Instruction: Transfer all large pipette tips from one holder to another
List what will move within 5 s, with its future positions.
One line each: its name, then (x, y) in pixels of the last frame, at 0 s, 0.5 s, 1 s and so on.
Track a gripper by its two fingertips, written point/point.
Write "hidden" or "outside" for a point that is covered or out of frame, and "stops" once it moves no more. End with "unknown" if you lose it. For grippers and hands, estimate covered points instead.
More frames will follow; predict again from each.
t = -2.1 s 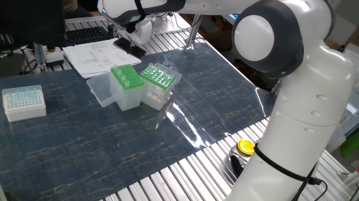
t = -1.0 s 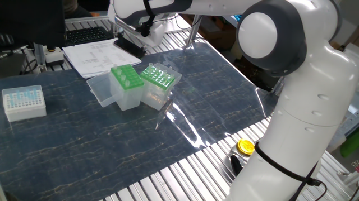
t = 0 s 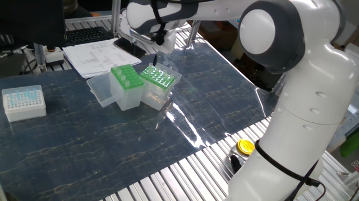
gripper: (153, 65)/(134, 56) (155, 67)/(137, 58) (154, 71)/(136, 62) (154, 72)/(136, 63) (154, 72)/(136, 63) (154, 73)/(136, 64) (157, 75)/(139, 67) (158, 76)/(140, 67) stops

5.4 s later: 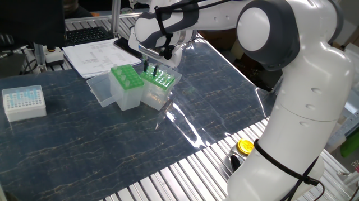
large clear pipette tip: (146, 84) (146, 83) (146, 83) (146, 80) (147, 76) (148, 66) (148, 58) (147, 54) (146, 49) (145, 45) (139, 44)
gripper: (158, 78)/(140, 70) (158, 78)/(140, 70) (154, 76)/(144, 71) (150, 72)/(149, 71) (151, 67)/(149, 66) (151, 56)/(150, 55) (151, 48)/(150, 47) (151, 48)/(150, 47) (150, 39)/(149, 38) (149, 37)/(148, 36) (143, 34)/(142, 33)

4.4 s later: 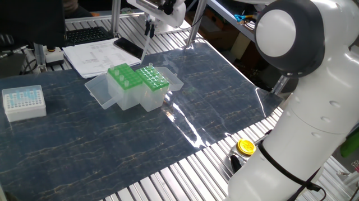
large clear pipette tip: (145, 46) (141, 44) (134, 44) (129, 46) (125, 48) (123, 50) (123, 52) (122, 53) (122, 54) (122, 56) (122, 58)
gripper: (150, 37)/(148, 36) (144, 34)/(143, 33) (139, 34)/(137, 33) (132, 35)/(131, 34) (130, 36)/(129, 35) (127, 39)/(126, 38) (126, 40)/(125, 39) (125, 41)/(124, 40) (125, 43)/(124, 42) (126, 45)/(124, 44) (125, 46)/(124, 45)

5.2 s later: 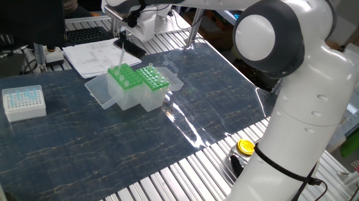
large clear pipette tip: (121, 59) (121, 62) (121, 64) (121, 65) (119, 80) (119, 83) stops
gripper: (125, 47)/(123, 46) (125, 50)/(123, 49) (125, 53)/(124, 52) (125, 53)/(124, 53) (125, 53)/(124, 53) (130, 57)/(119, 49) (138, 61)/(122, 50) (142, 63)/(125, 52) (152, 67)/(135, 56) (157, 71)/(141, 60) (160, 75)/(144, 64)

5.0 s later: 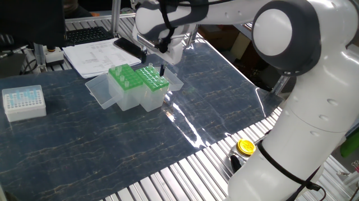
gripper: (160, 75)/(144, 64) (163, 80)/(148, 69) (165, 82)/(149, 71) (165, 82)/(150, 71) (167, 84)/(152, 73) (167, 84)/(151, 73) (167, 85)/(152, 74) (169, 87)/(154, 76) stops

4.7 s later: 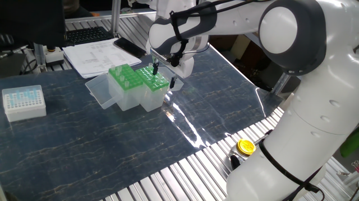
large clear pipette tip: (157, 90) (157, 90) (157, 90) (157, 90) (157, 90) (158, 90) (157, 89) (156, 87) (156, 83) (157, 78) (159, 75)
gripper: (170, 87)/(155, 76) (169, 87)/(154, 76) (169, 88)/(154, 76) (167, 88)/(153, 76) (167, 88)/(153, 76) (167, 88)/(153, 76) (167, 88)/(153, 76) (159, 78)/(158, 77) (159, 75)/(158, 74) (161, 70)/(160, 69) (163, 65)/(162, 64)

